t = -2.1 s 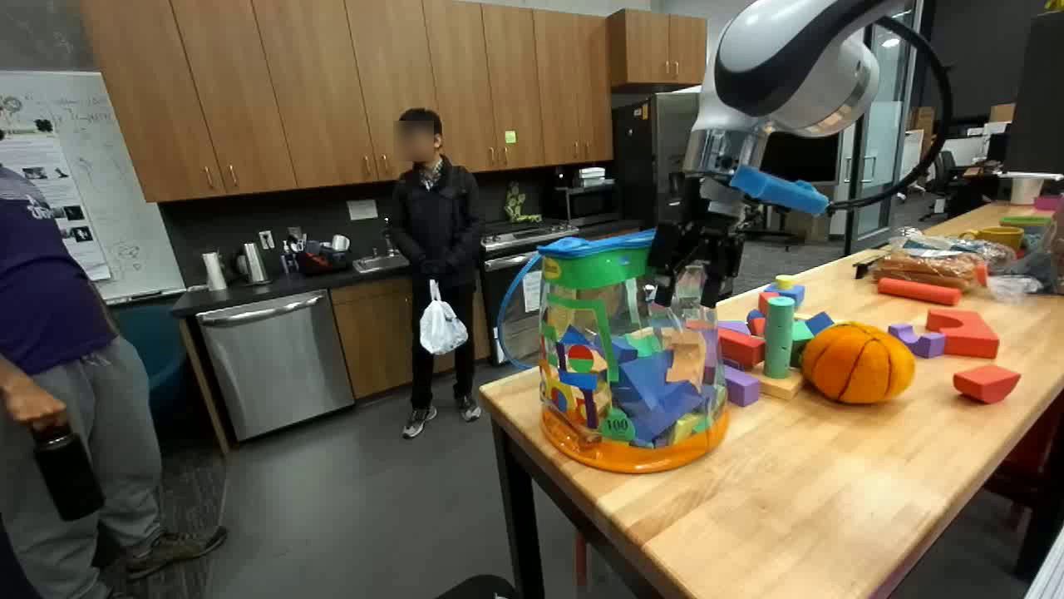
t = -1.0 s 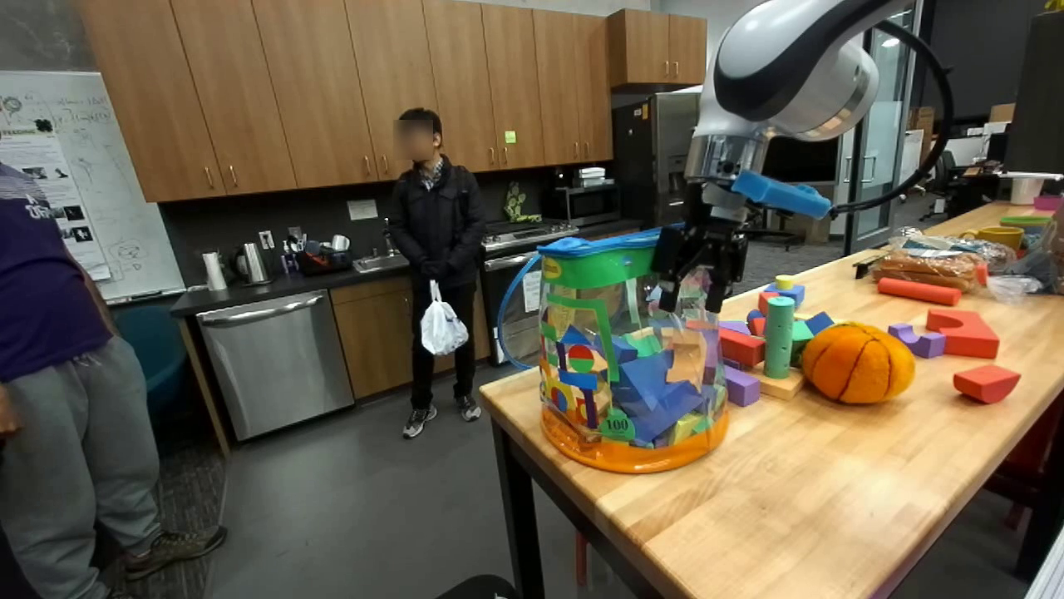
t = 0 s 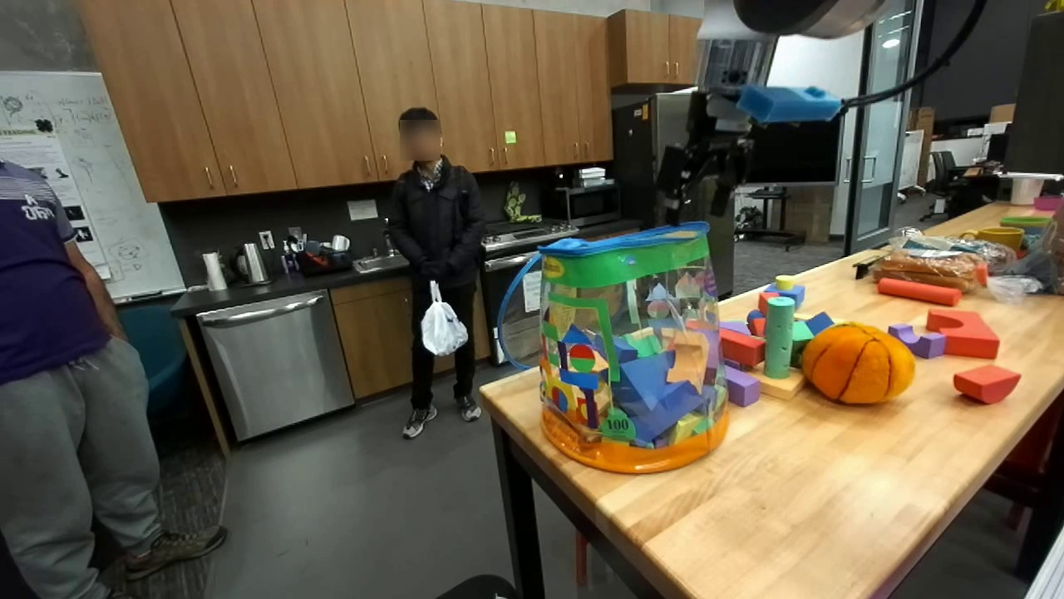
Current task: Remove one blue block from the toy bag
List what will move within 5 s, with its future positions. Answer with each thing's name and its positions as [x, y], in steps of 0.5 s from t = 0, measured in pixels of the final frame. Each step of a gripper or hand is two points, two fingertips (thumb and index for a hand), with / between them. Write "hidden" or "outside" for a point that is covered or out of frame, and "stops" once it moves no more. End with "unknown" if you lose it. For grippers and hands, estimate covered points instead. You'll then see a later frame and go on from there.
human hand on the left: outside outside [55, 333]/[43, 348] [68, 314]/[68, 338] outside outside outside outside [10, 454]/[3, 462] [21, 448]/[11, 459] outside
gripper: [715, 219]/[673, 228] [672, 155]/[629, 163] [629, 207]/[588, 217] [635, 255]/[595, 268] [644, 290]/[604, 304] [647, 289]/[608, 304] [636, 265]/[598, 281] [624, 275]/[587, 292] [632, 306]/[597, 325] [637, 312]/[602, 330] [638, 321]/[602, 337]

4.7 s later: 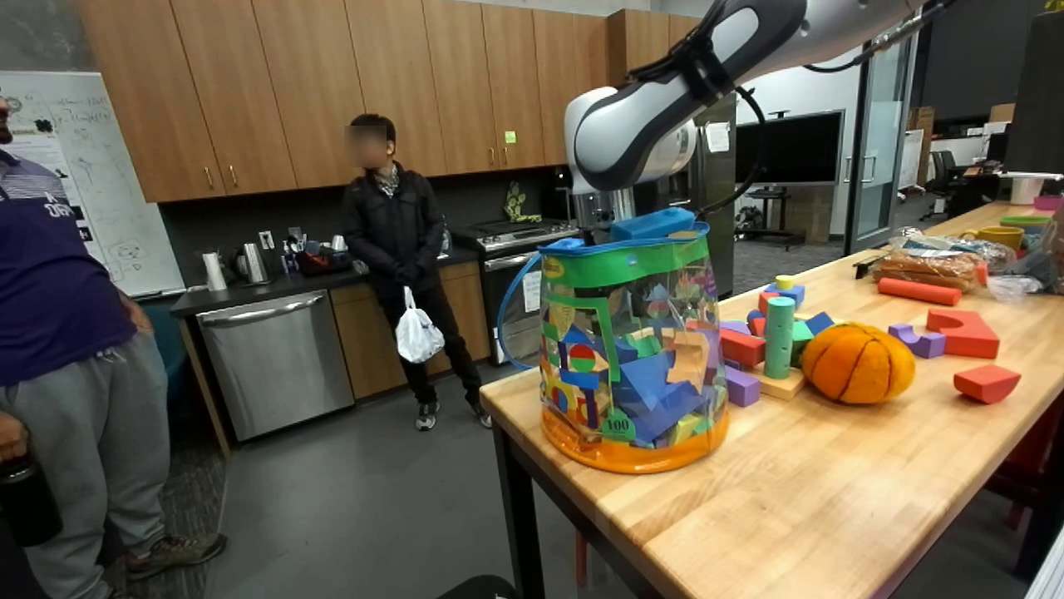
human hand on the left: [27, 446]/[15, 458] outside outside [7, 448]/[0, 459] [8, 446]/[0, 458] [10, 445]/[1, 457] [15, 448]/[4, 461] [21, 451]/[9, 464] [27, 454]/[13, 466] outside [40, 419]/[25, 431]
human hand on the right: [136, 324]/[151, 336] [134, 308]/[155, 302] [134, 297]/[157, 280] [129, 282]/[161, 276] [124, 277]/[161, 269] [123, 275]/[161, 258] [119, 282]/[155, 267] [93, 337]/[119, 334] [67, 392]/[83, 400] [37, 398]/[53, 411] [105, 379]/[126, 378]
gripper: [638, 319]/[602, 336] [638, 320]/[602, 337] [639, 322]/[602, 339] [639, 322]/[603, 342] [654, 295]/[619, 322] [649, 295]/[615, 327] [641, 313]/[608, 347] [644, 321]/[610, 353] [637, 335]/[601, 361] [625, 352]/[607, 364] [618, 354]/[608, 360]

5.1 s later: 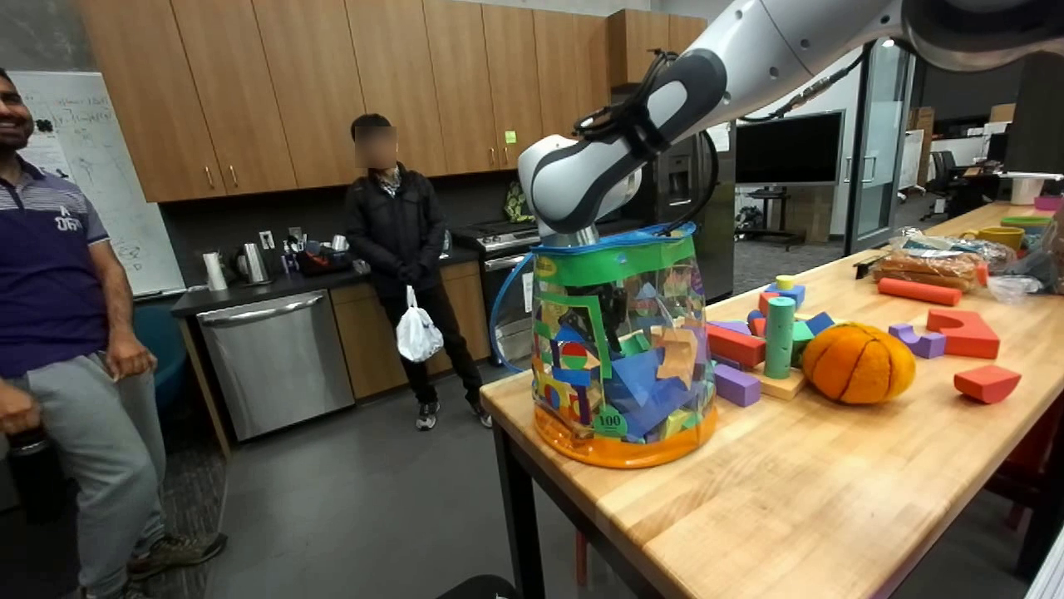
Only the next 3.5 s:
blue block: [614, 353] [612, 314] [610, 274] [609, 237] [618, 221] [640, 220] [675, 235] [710, 250]
green block: [627, 348] [622, 313] [618, 279] [614, 245] [622, 231] [641, 226] [672, 233] [703, 241]
human hand on the left: [40, 419]/[25, 431] [37, 374]/[24, 387] [34, 330]/[23, 344] [32, 288]/[22, 303] outside outside outside outside
human hand on the right: [115, 376]/[136, 373] [88, 348]/[107, 347] [61, 319]/[78, 322] [37, 293]/[51, 298] outside outside outside outside
gripper: [617, 352]/[608, 358] [617, 335]/[609, 339] [625, 313]/[618, 317] [632, 270]/[625, 274] [641, 241]/[633, 245] [665, 215]/[657, 217] [689, 202]/[680, 203] [722, 239]/[713, 238]

